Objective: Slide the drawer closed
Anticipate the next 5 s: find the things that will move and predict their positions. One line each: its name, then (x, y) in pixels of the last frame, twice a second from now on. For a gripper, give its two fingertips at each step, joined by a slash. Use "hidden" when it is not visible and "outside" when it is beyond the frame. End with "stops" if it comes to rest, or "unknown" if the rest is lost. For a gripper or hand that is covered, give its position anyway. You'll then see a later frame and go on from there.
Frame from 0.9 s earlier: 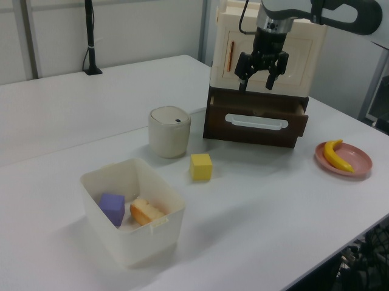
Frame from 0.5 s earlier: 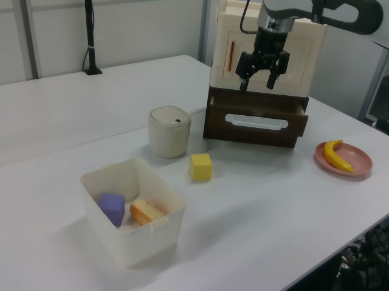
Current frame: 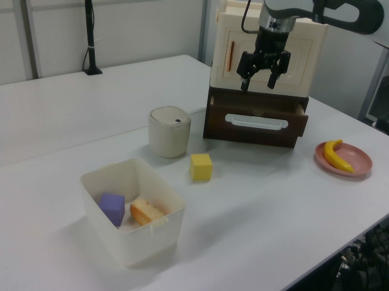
brown drawer with white handle: (257, 115) (257, 115) (257, 115) (257, 115) (257, 115) (257, 110) (257, 106) stops
gripper: (270, 88)/(245, 90) (251, 99)/(250, 99) (239, 126)/(238, 126) (239, 128)/(239, 128) (244, 131)/(244, 131) (247, 123)/(247, 123) (247, 115)/(247, 115) (248, 115)/(248, 115) (229, 119)/(225, 118) (248, 100)/(225, 105) (276, 82)/(252, 87)

